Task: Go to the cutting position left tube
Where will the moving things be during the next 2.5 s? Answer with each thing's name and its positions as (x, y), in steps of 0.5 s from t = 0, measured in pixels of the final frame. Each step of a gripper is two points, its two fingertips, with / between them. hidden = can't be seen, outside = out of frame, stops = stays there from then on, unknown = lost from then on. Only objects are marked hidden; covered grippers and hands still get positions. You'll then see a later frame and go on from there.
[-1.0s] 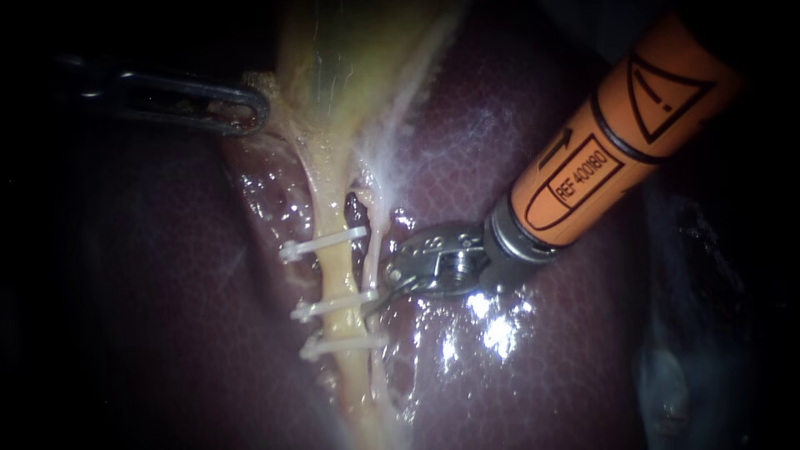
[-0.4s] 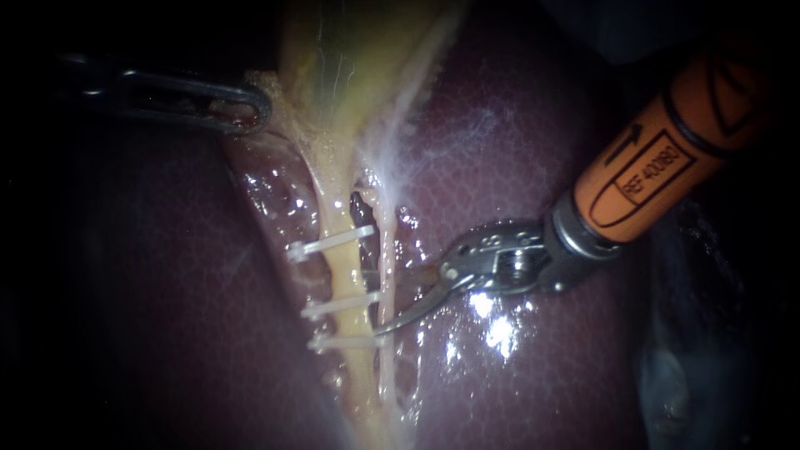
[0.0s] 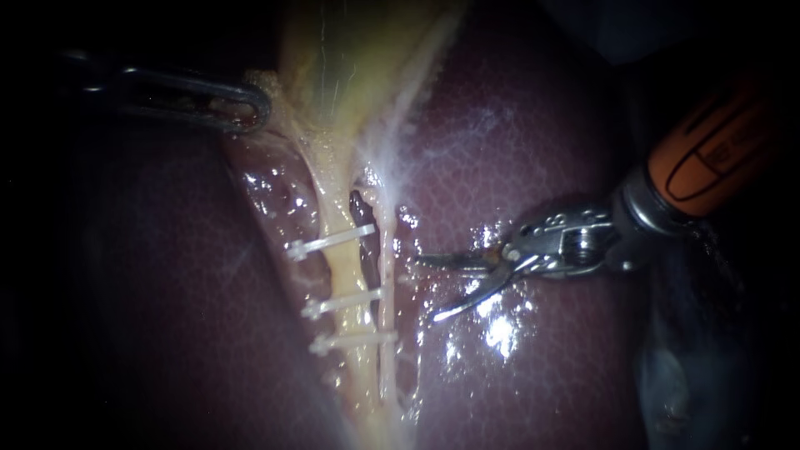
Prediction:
yellow duct with white clips: (351, 292) (351, 292) (351, 292) (350, 293) (344, 294) (334, 296)
right gripper: (414, 260)/(431, 320) (382, 254)/(400, 318) (371, 255)/(375, 311) (335, 261)/(341, 305) (301, 265)/(306, 305) (272, 273)/(291, 315)

